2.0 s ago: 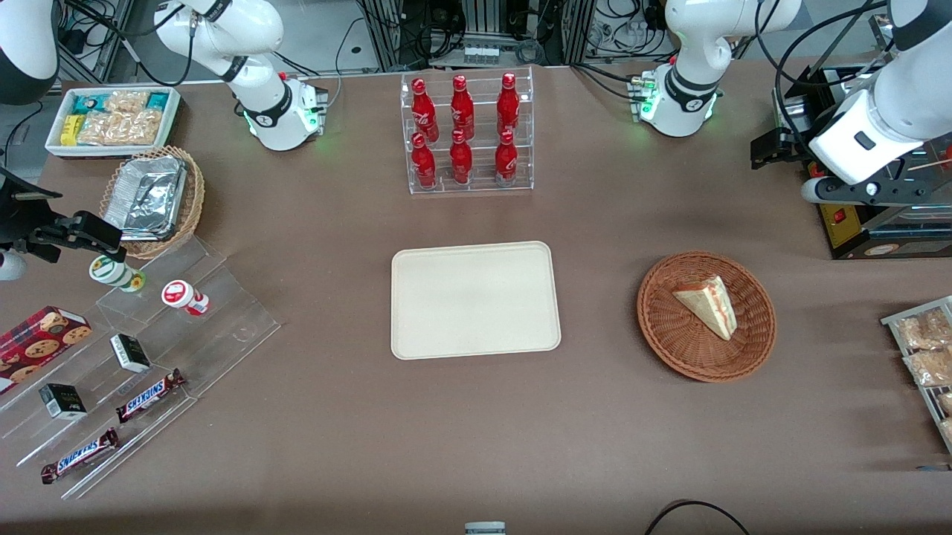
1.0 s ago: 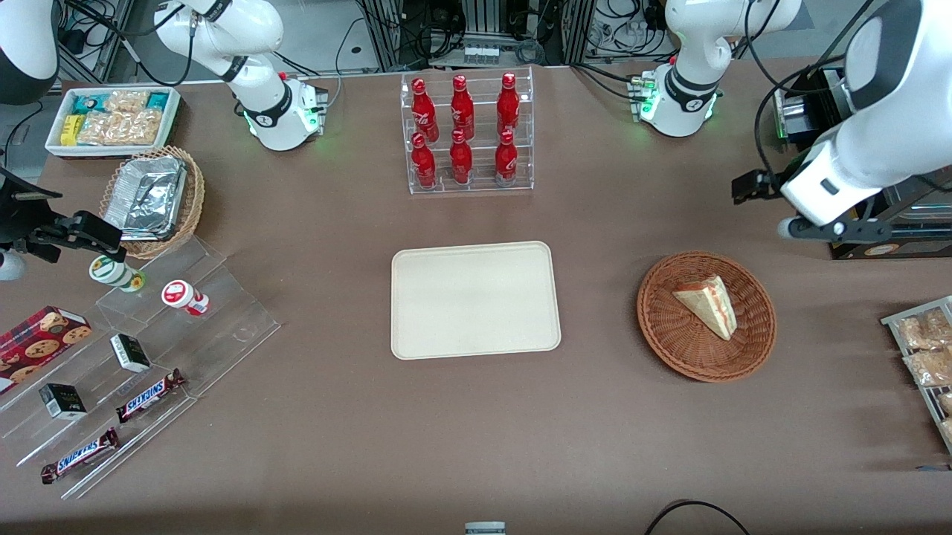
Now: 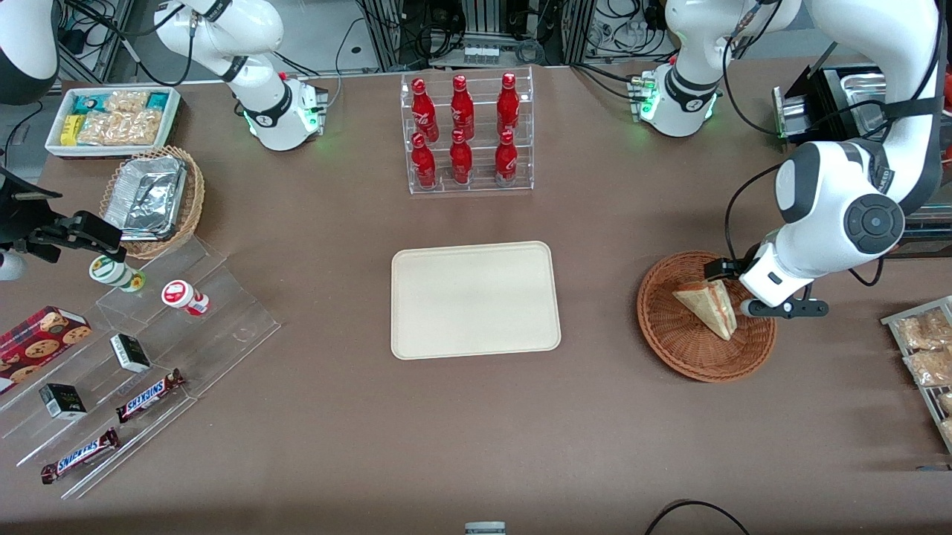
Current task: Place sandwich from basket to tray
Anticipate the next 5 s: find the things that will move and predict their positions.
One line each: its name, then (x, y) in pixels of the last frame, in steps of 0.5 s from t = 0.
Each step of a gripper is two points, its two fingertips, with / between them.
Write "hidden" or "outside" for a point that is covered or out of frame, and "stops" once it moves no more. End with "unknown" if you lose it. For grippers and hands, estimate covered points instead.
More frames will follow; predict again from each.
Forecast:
triangular sandwich: (708, 305) (708, 305) (708, 305) (708, 305) (708, 305) (708, 305) (708, 305) (709, 305) (714, 300) (679, 299) (610, 299)
gripper: (711, 277)/(756, 277) (713, 288)/(755, 278) (713, 300)/(746, 277) (709, 305)/(736, 277) (704, 303)/(730, 276) (699, 302)/(724, 274) (695, 301)/(720, 274) (700, 294)/(710, 284) (709, 287)/(714, 282) (675, 280)/(680, 276) (605, 270)/(612, 268)

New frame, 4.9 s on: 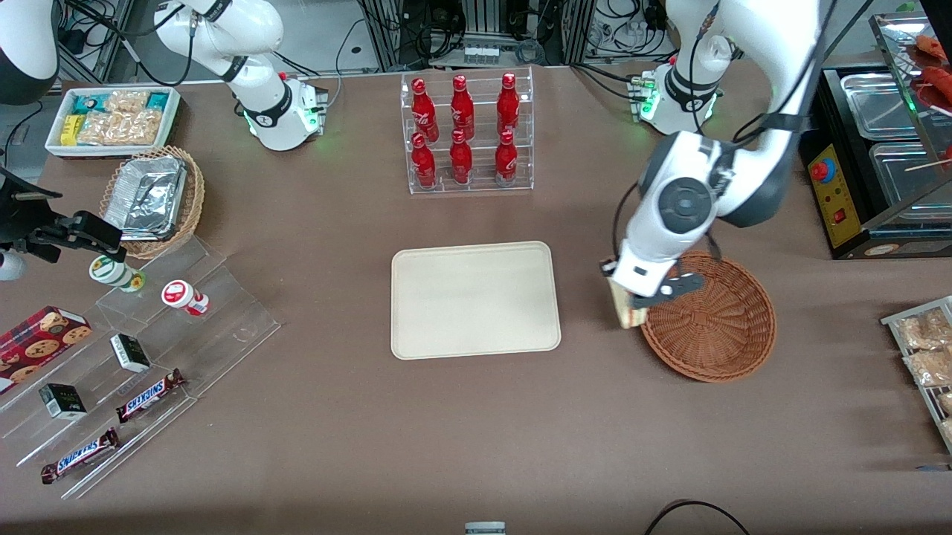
triangular sandwich: (626, 299) (546, 299) (510, 300) (481, 303) stops
gripper: (621, 271)/(627, 269) (543, 275)/(550, 274) (503, 277)/(509, 276) (479, 283)/(485, 282) (475, 286)/(482, 285) (468, 290)/(484, 286) (450, 288)/(490, 277) (455, 278)/(499, 267) (513, 281)/(559, 269) (587, 272)/(637, 263) (661, 257)/(712, 250)

